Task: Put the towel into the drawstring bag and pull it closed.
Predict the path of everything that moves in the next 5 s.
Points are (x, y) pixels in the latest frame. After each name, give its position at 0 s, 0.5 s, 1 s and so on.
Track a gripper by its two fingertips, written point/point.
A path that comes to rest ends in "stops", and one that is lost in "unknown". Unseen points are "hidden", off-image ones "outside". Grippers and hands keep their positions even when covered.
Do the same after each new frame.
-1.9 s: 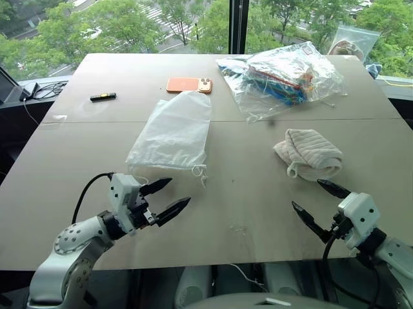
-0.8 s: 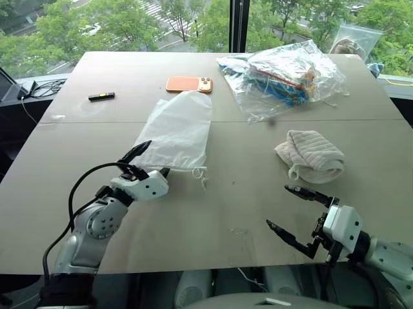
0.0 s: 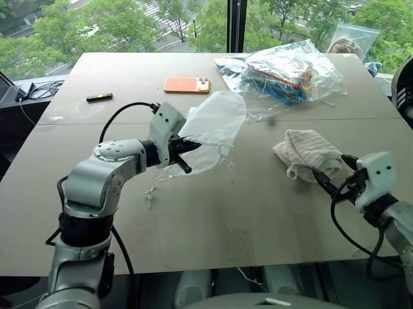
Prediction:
white drawstring bag: (210, 133) (216, 135) (210, 135) (216, 125) (231, 125) (229, 120) (212, 112) (211, 104) (212, 101) (220, 99) (237, 100)
beige folded towel: (310, 154) (310, 156) (299, 157) (279, 174) (244, 167) (234, 159) (237, 161) (237, 152) (233, 153) (231, 154) (257, 153)
left gripper: (201, 144)/(201, 145) (206, 147)/(206, 148) (205, 144)/(205, 145) (216, 127)/(216, 130) (231, 129)/(231, 131) (231, 133)/(230, 135) (227, 140)/(226, 142) (227, 146)/(226, 148) (235, 140)/(235, 142) (241, 142)/(241, 144) (249, 137)/(249, 138)
right gripper: (312, 169)/(341, 156) (315, 155)/(321, 156) (303, 164)/(306, 165) (286, 178)/(288, 180) (251, 172)/(254, 174) (242, 160)/(245, 162) (247, 160)/(249, 161) (244, 151)/(247, 150) (236, 151)/(238, 149) (230, 150)/(232, 148) (261, 152)/(263, 151)

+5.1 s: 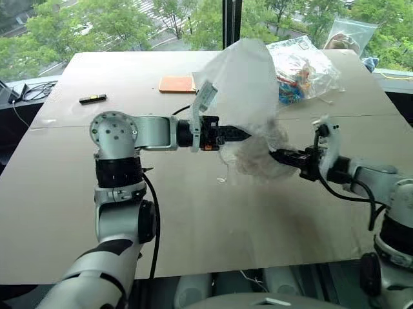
white drawstring bag: (241, 100) (234, 113) (226, 106) (226, 100) (230, 83) (234, 66) (237, 83) (239, 116) (240, 116) (242, 116) (241, 97)
beige folded towel: (263, 153) (250, 164) (235, 156) (232, 151) (232, 137) (232, 124) (240, 137) (250, 161) (249, 158) (249, 154) (249, 138)
left gripper: (251, 135)/(250, 136) (244, 146)/(244, 148) (224, 142)/(223, 144) (223, 129)/(222, 131) (226, 123)/(226, 125) (230, 118)/(230, 120) (233, 124)/(233, 126) (239, 137)/(239, 139) (236, 135)/(235, 137) (233, 132)/(233, 134) (243, 127)/(243, 129)
right gripper: (268, 153)/(271, 152) (255, 162)/(257, 160) (239, 151)/(242, 150) (236, 145)/(239, 144) (234, 134)/(236, 132) (232, 122)/(234, 121) (245, 133)/(247, 131) (256, 154)/(258, 153) (255, 153)/(257, 151) (253, 149)/(255, 148) (253, 131)/(255, 129)

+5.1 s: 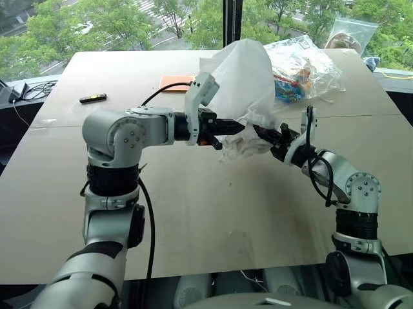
white drawstring bag: (240, 92) (243, 82) (221, 92) (213, 112) (212, 136) (211, 136) (211, 135) (212, 135) (223, 129) (240, 123) (246, 127)
beige folded towel: (250, 134) (257, 120) (241, 120) (228, 131) (221, 146) (222, 147) (222, 147) (223, 147) (229, 143) (237, 141) (242, 146)
left gripper: (245, 126)/(245, 128) (234, 124)/(234, 126) (261, 128)/(261, 130) (245, 135)/(245, 137) (228, 147)/(228, 148) (224, 141)/(224, 142) (221, 140)/(221, 141) (219, 139)/(219, 140) (220, 128)/(220, 130) (226, 121)/(226, 122) (232, 131)/(232, 132)
right gripper: (253, 126)/(256, 125) (266, 122)/(271, 117) (244, 119)/(247, 117) (233, 134)/(241, 129) (227, 154)/(243, 145) (233, 149)/(247, 142) (242, 141)/(250, 137) (252, 135)/(255, 133) (269, 134)/(271, 132) (275, 151)/(281, 145) (267, 170)/(277, 161)

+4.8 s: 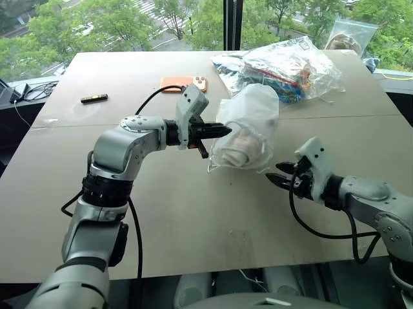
white drawstring bag: (246, 127) (245, 127) (245, 128) (246, 127) (245, 126) (248, 119) (251, 112) (254, 104) (253, 87) (257, 91) (261, 100)
beige folded towel: (241, 145) (242, 146) (242, 146) (243, 145) (244, 143) (246, 134) (249, 124) (252, 114) (248, 119) (252, 113) (257, 113)
left gripper: (232, 129)/(232, 131) (233, 134)/(233, 135) (234, 134)/(234, 135) (226, 134)/(229, 137) (203, 136)/(212, 142) (197, 126)/(206, 132) (196, 114)/(201, 118) (195, 101)/(197, 104) (179, 17)/(181, 20) (151, 33)/(153, 36) (167, 93)/(168, 95)
right gripper: (265, 174)/(276, 165) (270, 162)/(279, 156) (273, 156)/(278, 153) (281, 150)/(283, 148) (289, 139)/(291, 137) (301, 123)/(303, 121) (314, 106)/(316, 104) (327, 89)/(329, 86) (354, 25)/(357, 22) (390, 65)/(392, 63) (346, 128)/(349, 126)

